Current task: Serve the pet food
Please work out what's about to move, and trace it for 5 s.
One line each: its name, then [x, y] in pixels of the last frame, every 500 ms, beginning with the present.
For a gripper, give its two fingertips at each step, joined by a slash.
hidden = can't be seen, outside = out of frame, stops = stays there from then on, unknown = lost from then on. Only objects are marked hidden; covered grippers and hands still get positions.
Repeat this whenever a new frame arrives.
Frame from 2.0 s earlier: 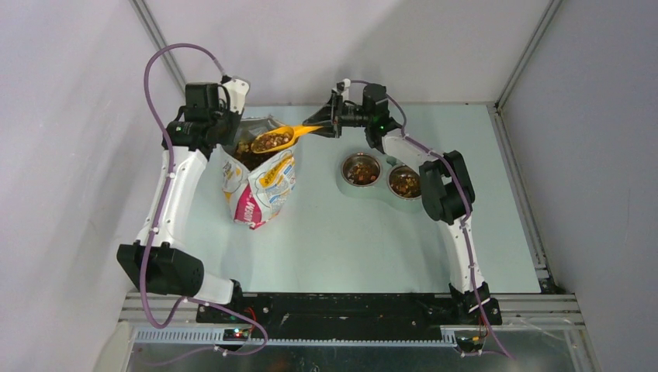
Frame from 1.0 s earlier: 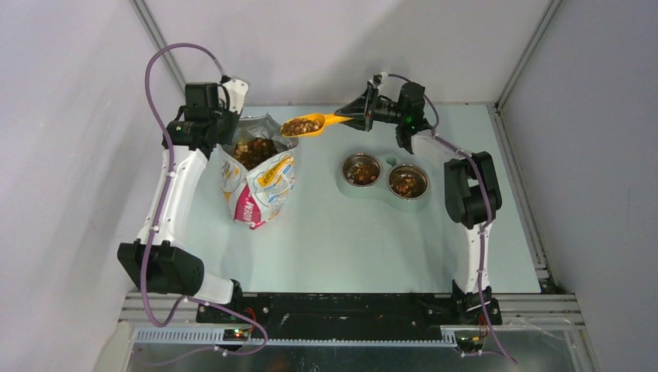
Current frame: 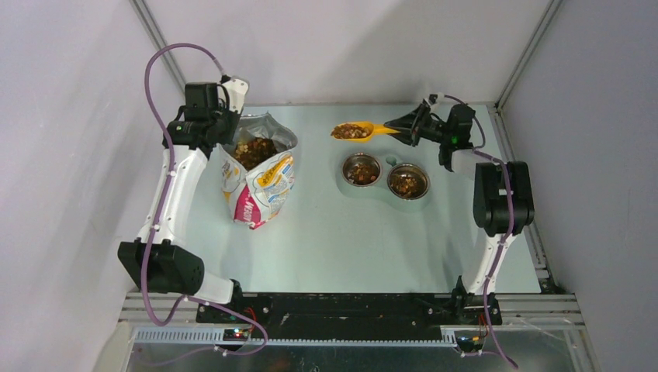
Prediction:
yellow plastic scoop: [362, 130] [376, 146] [384, 156] [380, 162] [380, 160] [378, 157] [376, 156] [374, 162] [384, 154] [355, 118] [307, 105]
robot's right gripper: [384, 125]/[384, 129] [399, 139]/[399, 143] [407, 151]/[409, 153] [401, 156]/[404, 158] [390, 152]/[395, 152] [384, 147]/[389, 146] [379, 149]/[384, 147] [376, 156]/[381, 153] [387, 152]/[392, 148] [382, 97]/[387, 94] [323, 95]/[327, 92]

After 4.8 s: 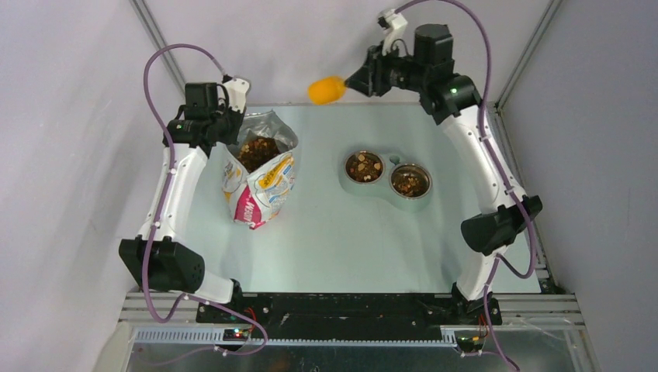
yellow plastic scoop: [330, 88] [283, 126] [277, 144] [274, 155] [272, 159] [270, 163] [268, 163] [265, 161] [263, 157] [266, 146] [268, 144]
robot's left gripper: [237, 132]/[237, 132] [241, 133]/[241, 133] [245, 134]/[245, 134] [251, 137]/[251, 137] [255, 138]/[255, 138] [252, 136]/[252, 136] [250, 135]/[250, 135] [246, 133]/[246, 133] [244, 133]/[244, 133] [239, 133]/[239, 133] [234, 133]/[234, 133]
robot's right gripper: [345, 83]/[350, 80] [297, 116]/[301, 113] [285, 135]/[290, 132] [279, 155]/[284, 152] [276, 166]/[280, 163] [272, 168]/[276, 166] [269, 162]/[272, 161] [271, 156]/[274, 156] [271, 147]/[275, 148] [283, 134]/[286, 137] [284, 117]/[287, 119]

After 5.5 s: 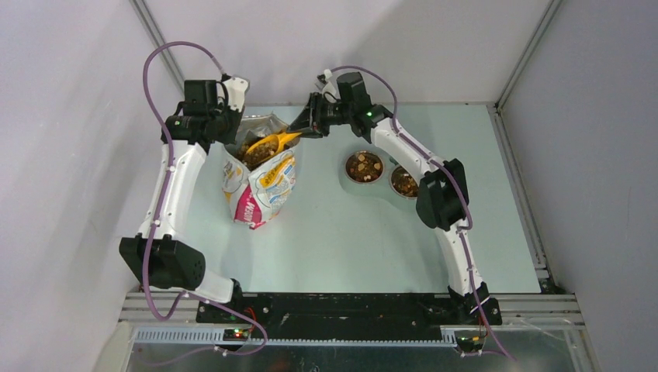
yellow plastic scoop: [268, 147] [267, 147] [266, 147] [280, 120] [291, 129] [334, 132] [379, 134] [418, 138] [424, 151] [429, 164] [430, 176]
robot's right gripper: [287, 132]/[290, 135] [287, 134]/[289, 137] [288, 131]/[289, 135] [304, 109]/[304, 113] [316, 118]/[316, 123] [367, 108]/[367, 113] [428, 124]/[427, 129] [444, 138]/[443, 142] [452, 150]/[452, 154] [454, 162]/[454, 166] [451, 179]/[452, 183]

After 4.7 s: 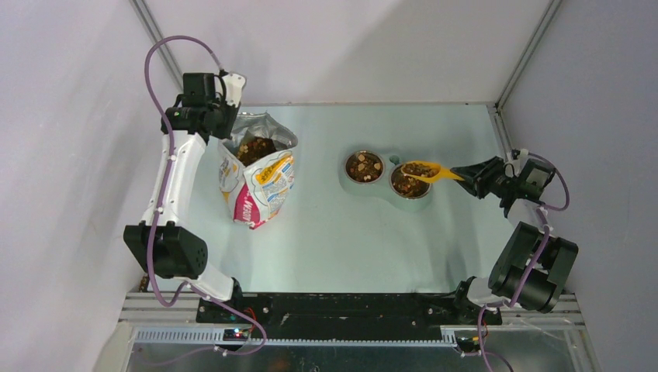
yellow plastic scoop: [429, 173] [431, 178] [438, 180] [439, 175] [454, 165] [458, 190] [447, 214] hidden [443, 220] stops
robot's left gripper: [227, 129]/[227, 129] [228, 129]/[228, 129] [230, 129]/[230, 129] [233, 129]/[233, 129] [234, 130]/[234, 130] [236, 130]/[236, 130] [243, 132]/[243, 132] [242, 132]/[242, 132] [242, 131]/[256, 135] [225, 161]/[247, 166] [244, 178]/[264, 186]
robot's right gripper: [452, 169]/[452, 174] [451, 178]/[453, 182] [451, 173]/[455, 175] [446, 168]/[451, 169] [459, 163]/[465, 160] [454, 201]/[459, 196] [441, 222]/[443, 212] [416, 255]/[421, 223] [362, 169]/[379, 147] [294, 127]/[310, 111] [274, 129]/[281, 123]

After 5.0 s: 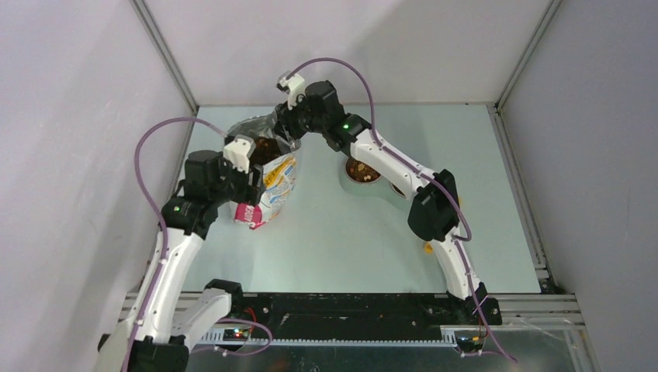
printed pet food bag: [262, 171] [266, 172] [283, 189] [283, 191] [284, 194] [284, 196] [286, 201] [296, 205] [301, 210] [304, 214] [307, 214]
robot's left gripper: [244, 178]/[264, 186] [251, 181]/[251, 181] [243, 190]/[243, 190] [240, 182]/[240, 182] [245, 188]/[247, 190] [247, 184]/[256, 195] [244, 193]/[244, 193] [240, 194]/[240, 194] [252, 202]/[252, 202] [250, 201]/[250, 201] [258, 183]/[264, 204]
robot's right gripper: [274, 129]/[281, 123] [294, 126]/[294, 126] [314, 172]/[315, 172] [341, 162]/[346, 139] [313, 187]/[308, 162] [311, 184]/[307, 169] [315, 172]/[315, 172] [339, 169]/[339, 169] [355, 188]/[354, 173] [330, 206]/[322, 179] [332, 184]/[332, 184]

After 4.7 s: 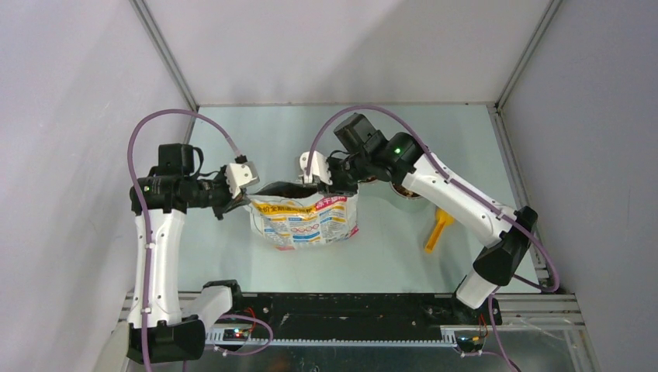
robot's left gripper: [250, 200]/[250, 200] [274, 178]/[279, 199] [283, 195]/[284, 197] [284, 200]/[285, 212] [288, 205]/[288, 205] [292, 199]/[293, 200] [291, 196]/[291, 196] [309, 188]/[310, 193] [315, 188]/[315, 188] [311, 180]/[312, 182] [292, 188]/[293, 190]
robot's right gripper: [326, 193]/[325, 187] [335, 182]/[335, 182] [333, 183]/[333, 166] [321, 206]/[316, 186] [318, 198]/[318, 193] [322, 189]/[322, 189] [337, 178]/[337, 176] [340, 179]/[340, 179] [330, 182]/[330, 165] [319, 181]/[319, 181] [321, 180]/[321, 180]

